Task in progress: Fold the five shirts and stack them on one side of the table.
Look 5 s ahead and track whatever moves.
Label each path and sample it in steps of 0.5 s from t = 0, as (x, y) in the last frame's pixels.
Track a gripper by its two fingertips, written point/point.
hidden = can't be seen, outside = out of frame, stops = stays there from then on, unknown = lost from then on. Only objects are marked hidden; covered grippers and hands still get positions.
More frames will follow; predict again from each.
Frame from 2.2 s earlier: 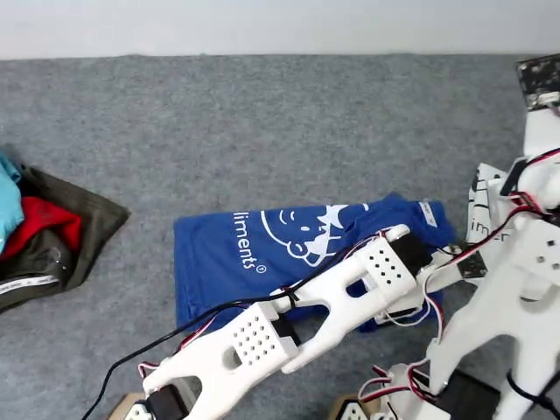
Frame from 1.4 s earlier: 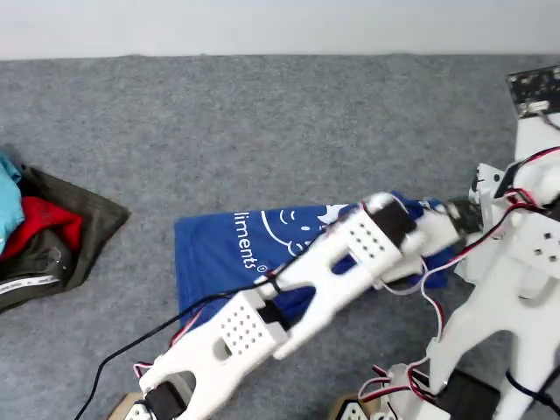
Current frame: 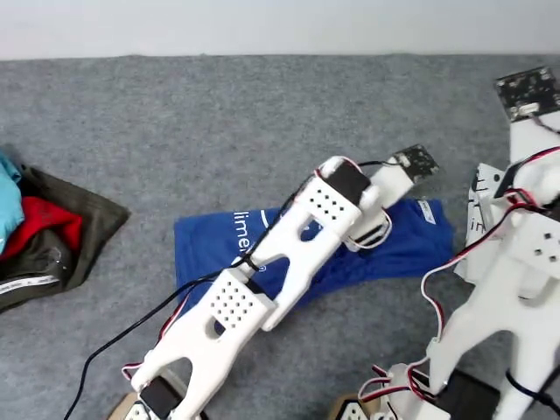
left gripper: (349, 250)/(354, 254) (343, 252)/(348, 255) (333, 267)/(339, 271) (322, 253)/(328, 256) (275, 220)/(282, 223) (219, 214)/(226, 216) (203, 218)/(210, 220) stops
right gripper: (500, 241)/(493, 243) (517, 248)/(510, 250) (522, 249)/(514, 251) (518, 252)/(511, 254) (450, 256)/(443, 259) (392, 263)/(385, 267) (389, 274)/(382, 278) (397, 257)/(390, 260) (400, 250)/(393, 253) (403, 249)/(396, 252) (407, 246)/(400, 249)

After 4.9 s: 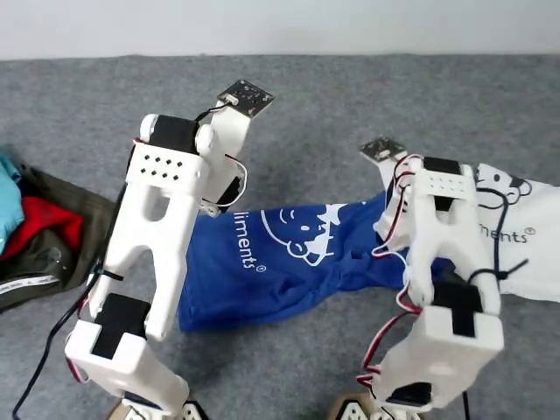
left gripper: (203, 218)/(210, 220) (203, 218)/(210, 220) (203, 218)/(210, 220) (183, 228)/(191, 230) (134, 254)/(142, 254) (100, 274)/(108, 273) (93, 280)/(101, 279) (93, 280)/(101, 279) (93, 280)/(101, 279) (110, 279)/(130, 278) (148, 276)/(193, 276)
right gripper: (407, 248)/(400, 251) (410, 239)/(403, 243) (412, 231)/(405, 234) (402, 229)/(395, 233) (371, 237)/(365, 241) (342, 261)/(336, 265) (327, 288)/(321, 293) (327, 289)/(321, 293) (324, 286)/(318, 290) (338, 274)/(331, 278) (379, 261)/(372, 264)

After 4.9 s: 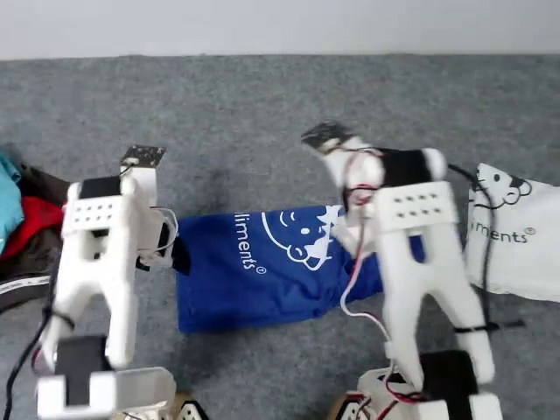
blue printed T-shirt: (307, 259) (307, 259) (301, 256) (295, 253) (297, 252) (319, 252) (324, 253) stops
left gripper: (143, 276)/(188, 275) (172, 277)/(213, 282) (194, 260)/(223, 263) (217, 242)/(233, 245) (253, 233)/(258, 236) (323, 246)/(329, 250) (352, 242)/(365, 249) (289, 225)/(305, 232) (197, 212)/(210, 214) (174, 231)/(186, 232) (151, 250)/(162, 250)
right gripper: (371, 258)/(364, 262) (412, 271)/(405, 275) (423, 271)/(416, 274) (435, 270)/(428, 274) (449, 269)/(442, 272) (469, 269)/(462, 271) (469, 272)/(462, 274) (434, 257)/(427, 259) (385, 236)/(378, 238) (353, 234)/(346, 236) (320, 231)/(313, 235)

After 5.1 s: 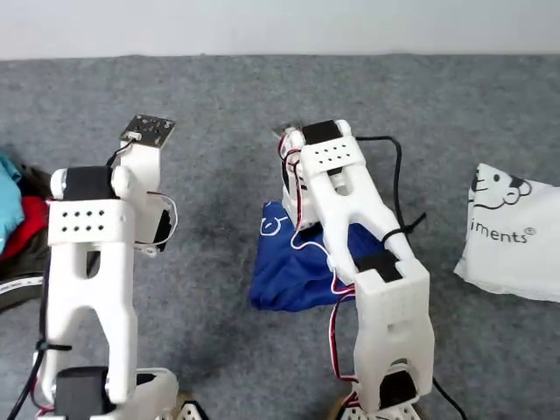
blue printed T-shirt: (323, 255) (323, 256) (323, 258) (325, 266) stops
left gripper: (146, 254)/(157, 254) (146, 254)/(157, 254) (136, 256)/(148, 256) (91, 268)/(102, 266) (80, 273)/(91, 270) (74, 275)/(85, 271) (76, 278)/(88, 275) (79, 281)/(91, 278) stops
right gripper: (313, 231)/(306, 234) (323, 253)/(316, 257) (327, 278)/(320, 282) (307, 310)/(300, 313) (278, 292)/(272, 296) (267, 305)/(261, 309) (317, 278)/(310, 281) (367, 251)/(360, 253) (385, 238)/(378, 239) (383, 233)/(376, 235) (384, 229)/(377, 231)

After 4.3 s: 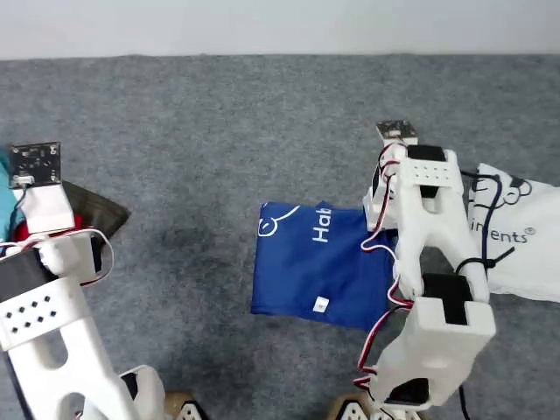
blue printed T-shirt: (324, 265) (324, 264) (325, 262) (326, 261) (327, 259) (329, 258) (332, 259) (342, 255) (353, 234) stops
right gripper: (382, 234)/(375, 236) (384, 231)/(377, 233) (385, 227)/(378, 229) (384, 228)/(377, 230) (380, 235)/(372, 237) (378, 240)/(369, 245) (382, 236)/(371, 255) (397, 230)/(394, 241) (406, 209)/(401, 219) (394, 200)/(384, 210) (379, 206)/(360, 204)

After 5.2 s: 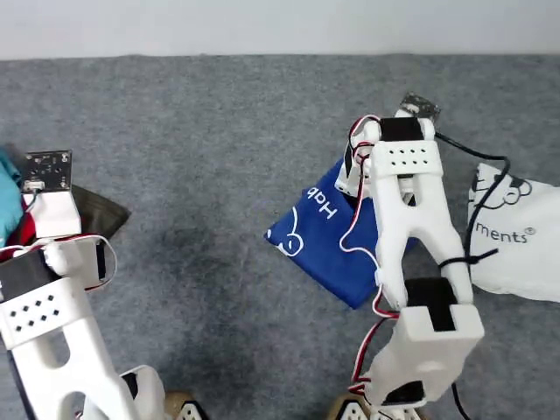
blue printed T-shirt: (354, 230) (358, 230) (361, 230) (378, 229) (449, 216) (510, 204) (522, 225) stops
right gripper: (382, 219)/(354, 209) (381, 223)/(360, 216) (380, 227)/(366, 222) (393, 226)/(385, 224) (462, 216)/(455, 215) (522, 217)/(515, 216) (542, 233)/(535, 232) (533, 235)/(521, 238) (508, 241)/(486, 253) (536, 241)/(520, 252) (550, 237)/(538, 246)

